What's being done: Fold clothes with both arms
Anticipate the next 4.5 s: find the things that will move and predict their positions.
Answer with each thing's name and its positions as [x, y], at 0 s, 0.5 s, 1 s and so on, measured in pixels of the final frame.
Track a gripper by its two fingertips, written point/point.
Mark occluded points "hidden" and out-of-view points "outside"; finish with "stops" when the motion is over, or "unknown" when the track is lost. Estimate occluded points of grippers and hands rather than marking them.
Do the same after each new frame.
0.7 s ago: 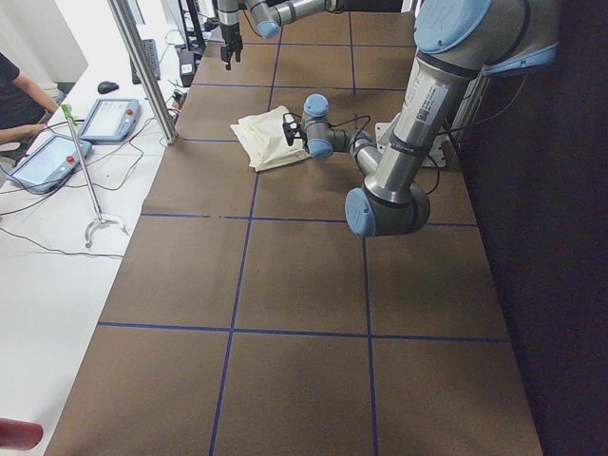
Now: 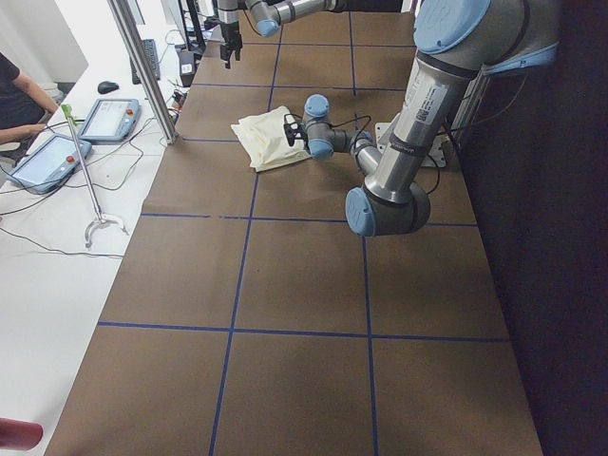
robot's left gripper: [306, 149]/[306, 149] [301, 143]/[299, 132] [280, 151]/[280, 130] [251, 190]/[259, 169] [226, 259]/[244, 237] [234, 318]/[254, 290] [237, 340]/[255, 310] [242, 339]/[258, 308] stops
robot's right gripper: [230, 69]/[239, 62] [237, 60]/[244, 53] [257, 43]/[261, 36] [283, 25]/[283, 18] [297, 15]/[296, 10] [299, 13]/[298, 8] [298, 7]/[298, 1] [301, 4]/outside stops

